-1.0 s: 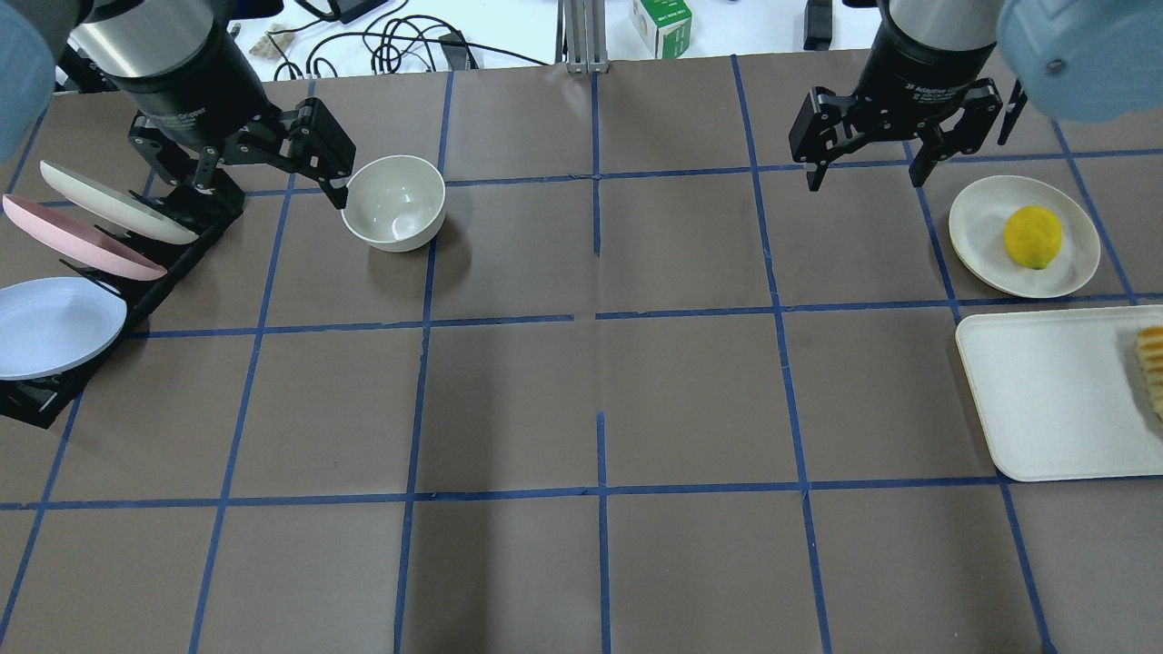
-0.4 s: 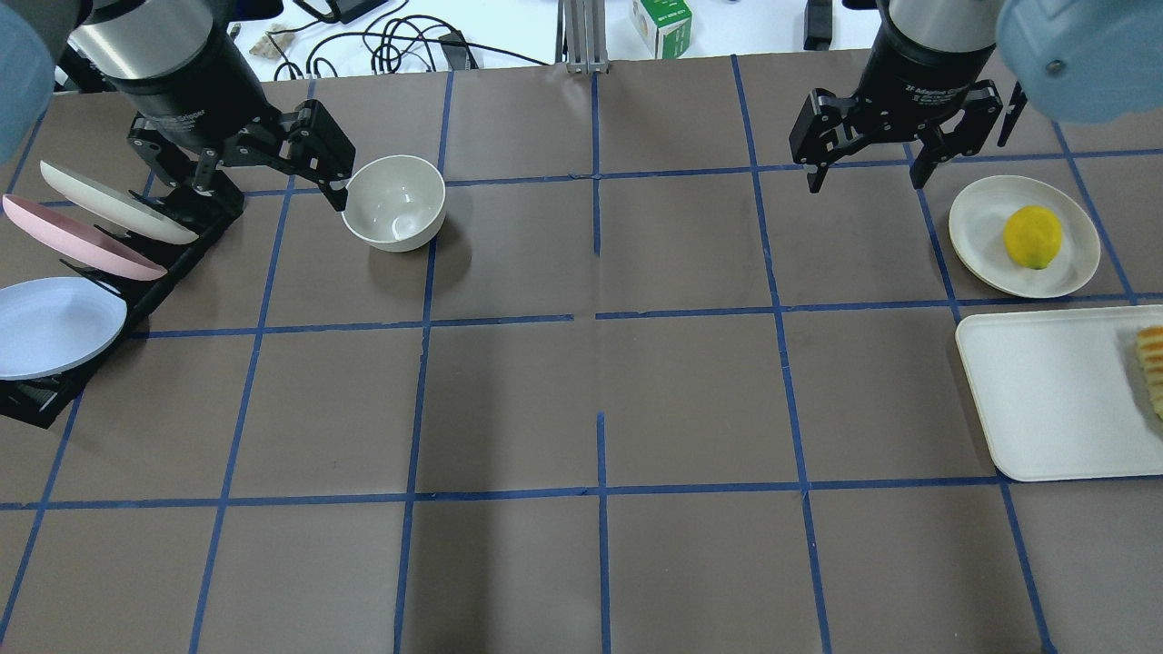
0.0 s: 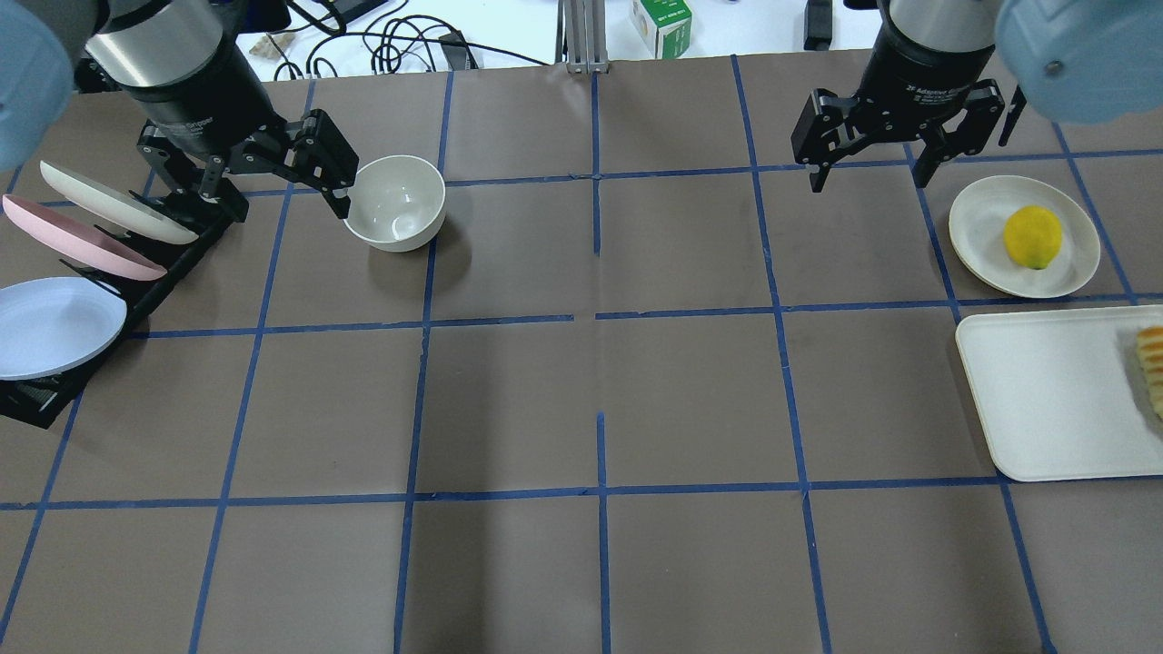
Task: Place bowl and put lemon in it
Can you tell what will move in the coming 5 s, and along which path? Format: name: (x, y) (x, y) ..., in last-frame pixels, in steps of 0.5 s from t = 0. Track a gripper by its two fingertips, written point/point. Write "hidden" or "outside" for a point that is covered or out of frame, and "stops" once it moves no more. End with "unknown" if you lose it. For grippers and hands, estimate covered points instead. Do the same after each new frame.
white bowl: (394, 202) (394, 202) (394, 202) (394, 202) (397, 202) (395, 202) (433, 206) (513, 213) (578, 273) (586, 293) (589, 298)
yellow lemon: (1032, 236) (1032, 236) (1032, 236) (1032, 236) (1032, 236) (1032, 236) (1037, 231) (1047, 221) (1025, 205) (971, 195) (822, 195)
robot's left gripper: (263, 206)/(348, 204) (301, 192)/(368, 185) (320, 198)/(378, 192) (328, 214)/(382, 207) (346, 220)/(371, 217) (357, 220)/(357, 220) (357, 213)/(357, 213) (474, 235)/(474, 235) (528, 293)/(528, 293) (540, 309)/(540, 309) (491, 267)/(535, 259)
robot's right gripper: (827, 186)/(922, 182) (910, 190)/(1002, 189) (978, 183)/(1061, 174) (1011, 204)/(1085, 194) (1000, 212)/(1068, 200) (1005, 232)/(1070, 221) (1006, 239)/(1053, 232) (1018, 222)/(1062, 217) (984, 202)/(1031, 201) (900, 190)/(950, 191) (785, 197)/(838, 198)

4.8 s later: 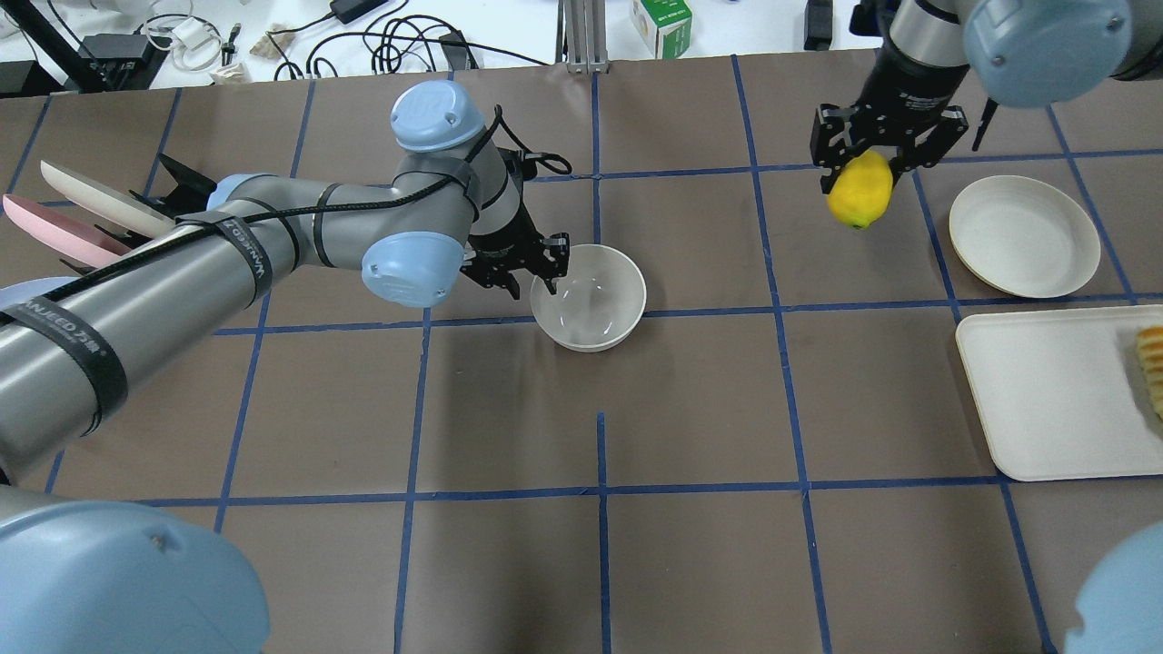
yellow lemon: (860, 189) (759, 206) (650, 243) (600, 276) (581, 293) (583, 297) stops
robot's left gripper: (522, 293)/(547, 289) (410, 223)/(481, 217) (299, 208)/(385, 209) (255, 222)/(344, 223) (244, 205)/(335, 208) stops
robot's right gripper: (826, 190)/(879, 191) (719, 209)/(772, 211) (618, 242)/(668, 246) (565, 282)/(611, 285) (560, 290)/(604, 292) (562, 295)/(605, 297) (564, 298)/(607, 300) (567, 285)/(631, 287) (647, 221)/(723, 231) (771, 178)/(861, 188) (801, 203)/(899, 208)

